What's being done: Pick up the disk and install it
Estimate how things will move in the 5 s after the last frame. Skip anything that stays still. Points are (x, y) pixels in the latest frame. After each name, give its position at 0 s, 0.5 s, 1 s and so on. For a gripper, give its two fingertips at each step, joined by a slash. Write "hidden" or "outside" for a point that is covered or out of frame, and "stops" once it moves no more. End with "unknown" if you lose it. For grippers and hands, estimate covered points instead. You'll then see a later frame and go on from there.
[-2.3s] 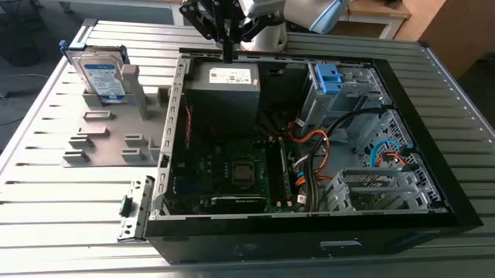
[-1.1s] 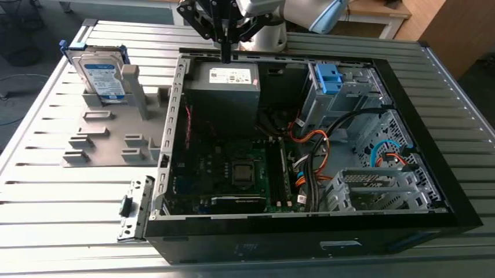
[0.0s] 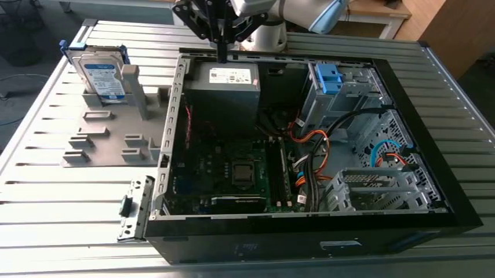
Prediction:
gripper: (223, 59)/(223, 59) (221, 59)/(221, 59) (220, 59)/(220, 59) (219, 59)/(219, 59) (218, 59)/(218, 59) (216, 59)/(216, 59) (214, 59)/(214, 59) (213, 59)/(212, 59) (212, 59)/(211, 59) stops

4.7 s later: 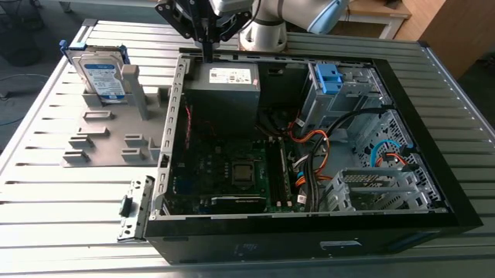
gripper: (210, 59)/(209, 59) (208, 59)/(207, 59) (206, 59)/(205, 59) (204, 59)/(203, 59) (201, 59)/(201, 59) (199, 59)/(199, 59) (197, 59)/(197, 59) (195, 59)/(195, 59) (193, 59)/(193, 59) (192, 59)/(191, 59) (189, 59)/(188, 58)

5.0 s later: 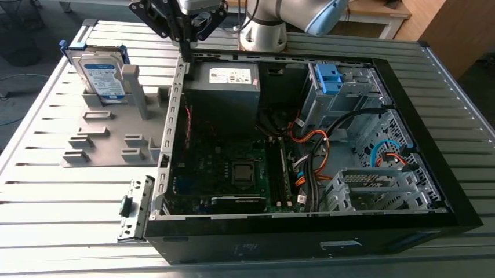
gripper: (189, 59)/(188, 58) (187, 59)/(186, 59) (185, 59)/(184, 59) (183, 59)/(183, 59) (182, 59)/(181, 59) (180, 59)/(180, 59) (179, 59)/(178, 59) (177, 59)/(177, 59) stops

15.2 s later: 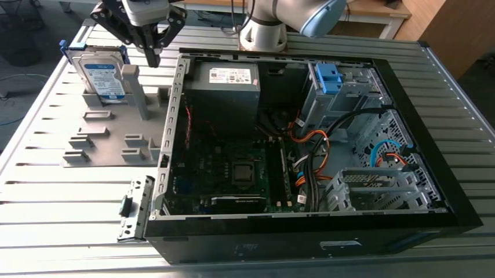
gripper: (156, 64)/(156, 64) (151, 63)/(150, 63) (146, 62)/(145, 62) (141, 62)/(141, 62) (137, 62)/(137, 62) (133, 62)/(133, 62) (130, 62)/(129, 62) (126, 62)/(126, 62) (124, 62)/(123, 62) (121, 63)/(121, 62) (119, 63)/(118, 63)

